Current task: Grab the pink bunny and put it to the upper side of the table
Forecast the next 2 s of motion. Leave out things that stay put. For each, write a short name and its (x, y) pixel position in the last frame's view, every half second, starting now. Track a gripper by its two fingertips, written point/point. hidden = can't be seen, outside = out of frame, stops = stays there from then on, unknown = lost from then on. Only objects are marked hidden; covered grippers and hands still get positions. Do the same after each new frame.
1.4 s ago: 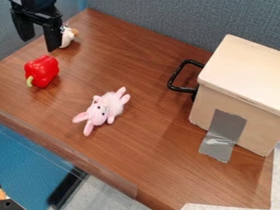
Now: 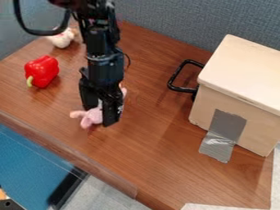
pink plush bunny: (102, 108) (112, 106) (122, 85) (124, 60) (120, 51)
black robot gripper: (91, 109)/(110, 125) (94, 119)/(105, 128) (100, 102)/(106, 106) (102, 73)/(108, 76) (100, 64)/(107, 66)

